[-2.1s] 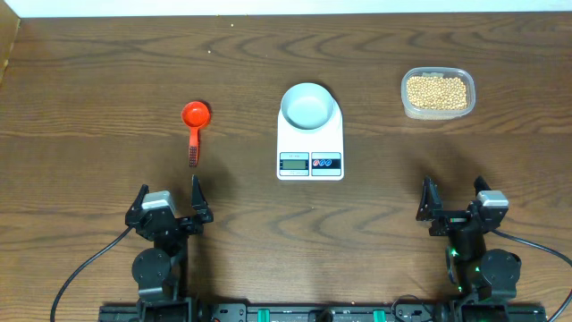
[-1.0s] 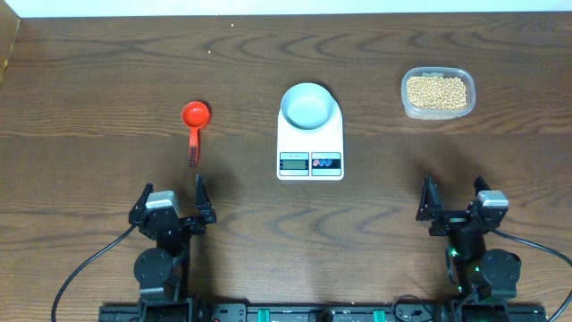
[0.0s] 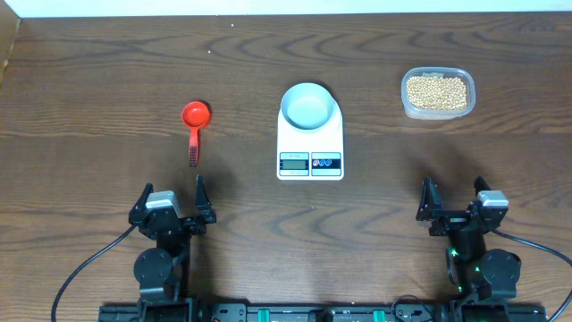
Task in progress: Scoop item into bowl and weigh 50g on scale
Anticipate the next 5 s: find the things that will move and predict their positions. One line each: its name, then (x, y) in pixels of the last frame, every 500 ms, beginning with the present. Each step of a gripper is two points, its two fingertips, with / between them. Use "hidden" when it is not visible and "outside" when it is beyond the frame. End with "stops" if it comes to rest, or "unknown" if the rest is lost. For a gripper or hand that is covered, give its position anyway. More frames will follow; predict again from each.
robot's left gripper: (152, 185)/(198, 179) (152, 185)/(198, 179) (152, 185)/(198, 179) (152, 185)/(198, 179) (151, 186)/(198, 180) (148, 175)/(195, 169) (154, 130)/(203, 129) (161, 87)/(208, 87) (166, 81)/(210, 80) (157, 102)/(186, 96) (176, 109)/(184, 107)

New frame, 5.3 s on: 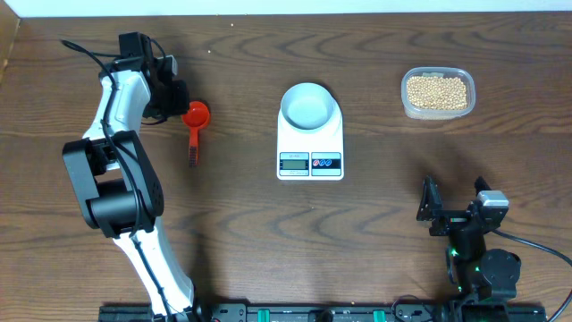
red plastic measuring scoop: (195, 127) (196, 127) (198, 128) (198, 129) (197, 118) (178, 80) (181, 88) (208, 92) (219, 103) (248, 106) (265, 107)
robot's left gripper: (178, 108)/(185, 107) (184, 112)/(191, 111) (181, 113)/(195, 110) (183, 122)/(198, 119) (190, 120)/(191, 120) (161, 70)/(163, 69) (165, 86)/(166, 85) (192, 90)/(193, 89) (200, 108)/(201, 107) (236, 115)/(237, 114) (244, 116)/(245, 114)
robot's right gripper: (428, 178)/(475, 179) (428, 178)/(475, 179) (428, 178)/(475, 179) (428, 178)/(475, 179) (428, 178)/(475, 179) (428, 178)/(475, 179) (428, 178)/(475, 179) (428, 178)/(475, 179) (428, 178)/(475, 179) (429, 178)/(476, 178) (402, 188)/(438, 174)

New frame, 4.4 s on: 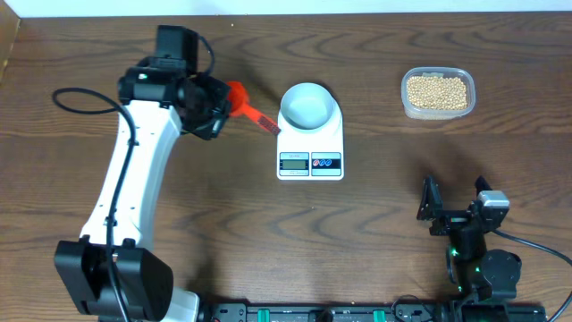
red plastic measuring scoop: (244, 106) (263, 107) (272, 108) (284, 109) (298, 112) (300, 112) (303, 113) (307, 115) (308, 115) (335, 109) (363, 107)
robot's left gripper: (229, 114)/(229, 113) (244, 116)/(244, 115) (252, 115)/(252, 114) (266, 117)/(267, 116) (279, 122)/(279, 120) (281, 122)/(281, 121) (282, 124)/(283, 122) (288, 127)/(289, 125) (287, 128)/(289, 124) (279, 138)/(294, 111) (269, 118)/(296, 105)
robot's right gripper: (429, 178)/(477, 178) (407, 185)/(446, 173) (396, 171)/(426, 147) (358, 123)/(370, 105) (327, 125)/(340, 117) (309, 127)/(318, 125) (312, 123)/(318, 123) (315, 123)/(317, 123) (318, 123)/(318, 123) (341, 113)/(341, 113) (371, 119)/(371, 119)

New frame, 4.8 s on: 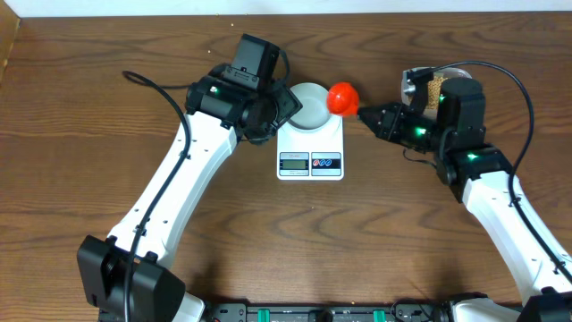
red plastic measuring scoop: (351, 106) (379, 110) (408, 115) (425, 119) (425, 120) stops
robot's left gripper: (271, 125)/(294, 105) (267, 119)/(295, 113) (295, 136)/(324, 135) (327, 163)/(355, 167) (335, 163)/(361, 169) (324, 160)/(365, 168) (319, 159)/(358, 167) stops
robot's right gripper: (360, 112)/(360, 112) (389, 114)/(389, 114) (421, 120)/(421, 120) (427, 125)/(427, 125) (428, 127)/(428, 127) stops

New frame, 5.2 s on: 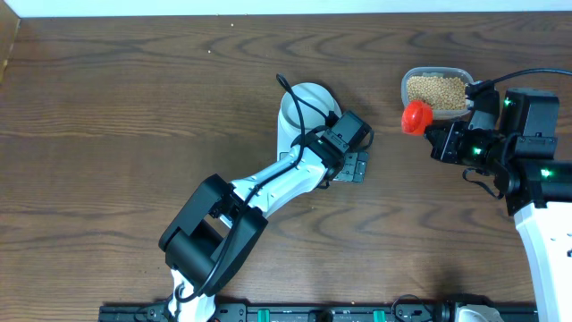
robot's left gripper: (317, 159)/(356, 167) (317, 160)/(356, 167) (317, 161)/(356, 169) (317, 161)/(356, 169) (319, 161)/(357, 169) (319, 161)/(358, 169) (319, 162)/(358, 168) (320, 164)/(360, 168) (321, 162)/(361, 167) (320, 129)/(364, 137) (320, 115)/(364, 128)

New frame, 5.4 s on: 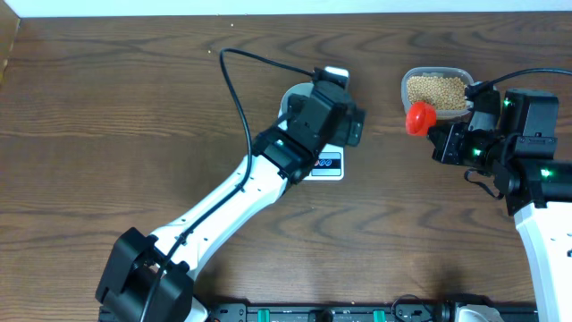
red plastic measuring scoop: (428, 124) (432, 119) stops
robot's left gripper: (312, 101)/(356, 111) (290, 85)/(334, 90) (289, 87)/(332, 92) (285, 94)/(329, 99) (274, 114)/(317, 121) (258, 128)/(303, 141) (266, 152)/(308, 173) (252, 163)/(294, 181) stops
robot's right gripper: (431, 131)/(431, 131) (435, 125)/(435, 125) (436, 123)/(436, 123) (438, 122)/(438, 122) (439, 122)/(439, 122) (438, 126)/(438, 126) stops

